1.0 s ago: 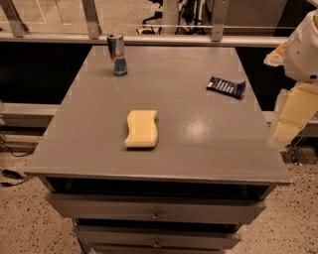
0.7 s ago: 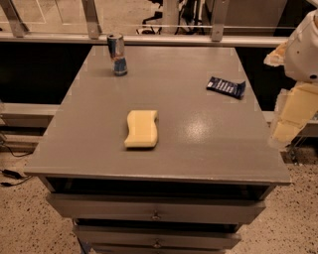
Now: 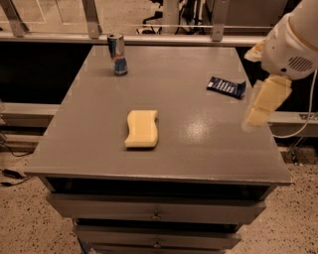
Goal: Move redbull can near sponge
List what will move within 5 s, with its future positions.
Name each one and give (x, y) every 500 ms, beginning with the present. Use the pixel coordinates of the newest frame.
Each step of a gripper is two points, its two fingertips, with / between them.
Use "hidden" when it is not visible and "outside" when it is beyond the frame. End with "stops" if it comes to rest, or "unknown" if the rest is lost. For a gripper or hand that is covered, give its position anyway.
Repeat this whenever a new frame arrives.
robot gripper: (247, 128)/(246, 56) (215, 113)/(221, 52) (195, 106)/(205, 49) (182, 101)/(194, 47) (168, 97)/(183, 45) (149, 88)/(170, 43) (130, 79)/(156, 42) (114, 70)/(143, 39) (101, 64)/(132, 34) (105, 56)/(118, 42) (113, 54)/(120, 45)

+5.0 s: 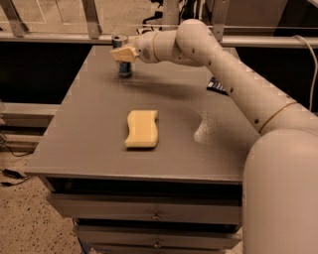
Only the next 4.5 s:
blue and silver Red Bull can: (122, 56) (136, 55) (150, 60) (163, 74) (176, 89) (175, 95) (170, 100) (167, 101) (163, 103) (164, 103)
robot gripper: (113, 54)/(120, 45) (126, 53)/(134, 43) (141, 58)/(148, 47) (154, 72)/(162, 60) (167, 87)/(176, 73) (166, 95)/(175, 80) (160, 101)/(169, 85) (157, 108)/(168, 84) (153, 115)/(166, 82) (160, 125)/(169, 74)

